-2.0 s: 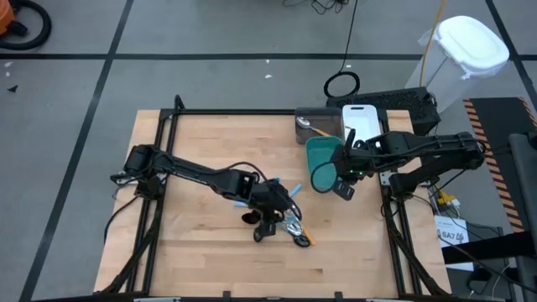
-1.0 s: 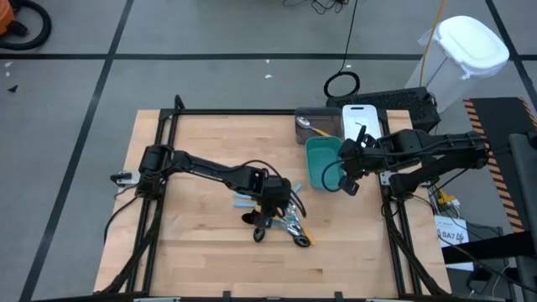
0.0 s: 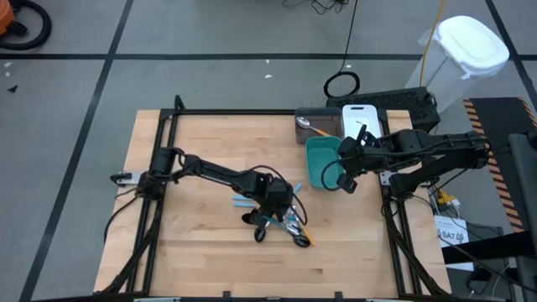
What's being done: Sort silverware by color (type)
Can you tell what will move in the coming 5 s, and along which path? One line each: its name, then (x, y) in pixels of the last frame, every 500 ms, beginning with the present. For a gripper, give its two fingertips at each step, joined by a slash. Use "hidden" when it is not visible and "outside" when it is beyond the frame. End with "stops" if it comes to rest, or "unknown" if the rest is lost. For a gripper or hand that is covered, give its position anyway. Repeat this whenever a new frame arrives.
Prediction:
orange-handled metal spoon: (275, 216) (278, 213) (282, 210) (292, 195) (306, 159) (322, 118) (334, 95) (337, 95) (346, 102) (348, 103) (346, 110)
robot's left gripper: (278, 205)/(274, 212) (273, 208)/(271, 213) (272, 208)/(271, 211) (281, 197)/(281, 201) (290, 167)/(292, 170) (317, 122)/(319, 124) (334, 109)/(335, 112) (335, 111)/(337, 114) (346, 122)/(347, 125) (347, 121)/(348, 124) (340, 128)/(345, 135)
robot's right gripper: (340, 164)/(340, 164) (340, 164)/(341, 164) (341, 162)/(341, 162) (341, 158)/(341, 158) (354, 142)/(354, 142) (345, 142)/(345, 141) (328, 138)/(329, 136) stops

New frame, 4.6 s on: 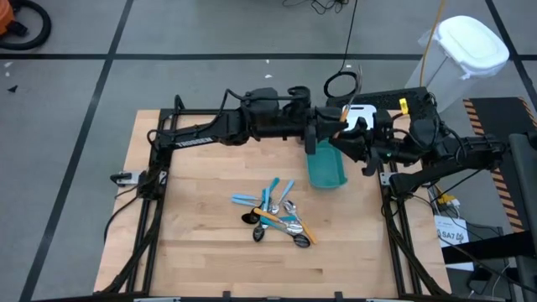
orange-handled metal spoon: (348, 103) (345, 111) (342, 119) (324, 137) (310, 162) (307, 169) (304, 176) (300, 171) (297, 166) (297, 159) (308, 147)
robot's left gripper: (347, 122)/(348, 124) (338, 129)/(344, 137) (325, 128)/(329, 143) (318, 133)/(321, 152) (293, 118)/(296, 136) (289, 139)/(287, 155) (291, 148)/(290, 153) (293, 154)/(292, 155) (287, 150)/(287, 151) (271, 146)/(271, 146) (284, 140)/(284, 140)
robot's right gripper: (329, 140)/(329, 137) (332, 138)/(332, 135) (333, 152)/(333, 151) (322, 171)/(322, 169) (315, 191)/(315, 190) (315, 205)/(314, 203) (317, 208)/(316, 206) (317, 208)/(316, 207) (315, 206)/(315, 203) (313, 184)/(317, 179) (318, 163)/(323, 150)

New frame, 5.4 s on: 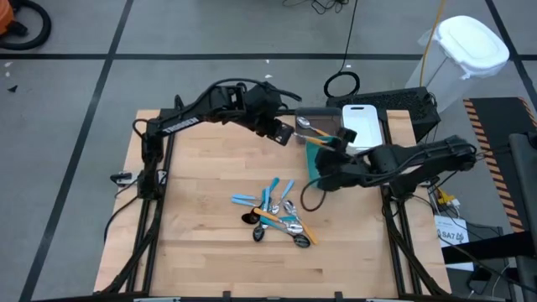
orange-handled metal spoon: (307, 138) (306, 140) (308, 138) (308, 142) (308, 146) (305, 142) (319, 133) (321, 128) (319, 123) stops
robot's left gripper: (283, 133)/(283, 133) (283, 136)/(284, 136) (283, 135)/(284, 135) (281, 135)/(286, 138) (278, 130)/(287, 136) (266, 110)/(275, 118) (261, 109)/(270, 119) (257, 100)/(266, 110) (255, 99)/(262, 112) (264, 115)/(269, 123) (287, 140)/(290, 147)
robot's right gripper: (317, 154)/(322, 142) (313, 145)/(319, 134) (312, 141)/(314, 136) (312, 141)/(313, 139) (311, 149)/(312, 146) (314, 144)/(315, 141) (324, 132)/(324, 130) (325, 130)/(326, 128) (321, 124)/(322, 122) stops

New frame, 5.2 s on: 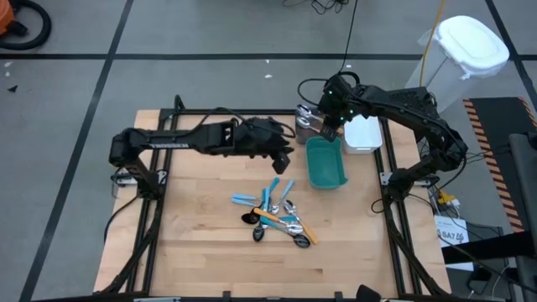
robot's left gripper: (289, 143)/(293, 149) (284, 152)/(288, 157) (281, 149)/(285, 154) (280, 140)/(284, 145) (280, 140)/(284, 144) (280, 141)/(284, 145) (284, 137)/(289, 142) (285, 137)/(289, 142) (277, 164)/(280, 171) (278, 181)/(280, 189) (280, 197)/(282, 204)
robot's right gripper: (324, 123)/(325, 121) (323, 118)/(324, 116) (322, 122)/(323, 121) (322, 127)/(322, 125) (321, 131)/(322, 129) (321, 130)/(322, 127) (321, 131)/(323, 128) (322, 124)/(326, 118) (318, 137)/(323, 131) (320, 162)/(324, 156) (331, 176)/(335, 169)

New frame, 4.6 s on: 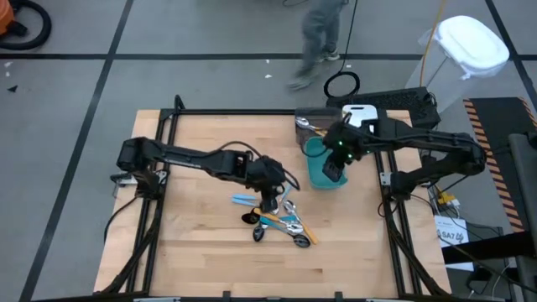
orange-handled metal spoon: (278, 220) (278, 220) (278, 220) (278, 220) (278, 220) (278, 220) (278, 220) (277, 219) (276, 218) (291, 196) (307, 168)
robot's left gripper: (279, 188)/(280, 195) (280, 197)/(282, 204) (277, 200)/(278, 207) (278, 205)/(276, 219) (278, 211)/(275, 223) (277, 212)/(274, 221) (276, 215)/(272, 222) (274, 215)/(271, 219) (271, 215)/(270, 218) (287, 200)/(286, 203) (302, 169)/(302, 172)
robot's right gripper: (324, 166)/(328, 159) (333, 178)/(337, 171) (345, 178)/(347, 170) (348, 176)/(349, 168) (349, 173)/(350, 165) (346, 169)/(348, 161) (343, 166)/(346, 158) (341, 162)/(344, 155) (340, 162)/(344, 155) (341, 161)/(345, 154) (348, 146)/(354, 141)

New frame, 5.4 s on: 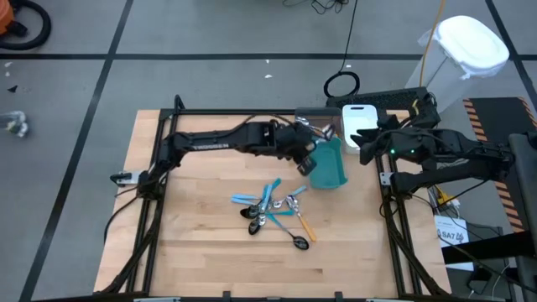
orange-handled metal spoon: (315, 141) (322, 126) (329, 110) (335, 99) (334, 101) (333, 104) (339, 111) (331, 135) (317, 155) (309, 162) (307, 164)
robot's left gripper: (307, 149)/(309, 152) (331, 113)/(333, 114) (333, 107)/(336, 108) (335, 107)/(338, 108) (337, 112)/(339, 113) (335, 114)/(339, 116) (324, 119)/(332, 127) (322, 132)/(322, 147) (313, 143)/(309, 157) (309, 150)/(303, 165) (311, 145)/(303, 161)
robot's right gripper: (350, 136)/(356, 132) (339, 140)/(343, 135) (331, 137)/(335, 133) (326, 134)/(331, 128) (323, 132)/(327, 127) (326, 130)/(327, 129) (336, 136)/(337, 135) (335, 164)/(336, 163) (329, 182)/(329, 182) (320, 184)/(320, 184) (320, 184)/(321, 184)

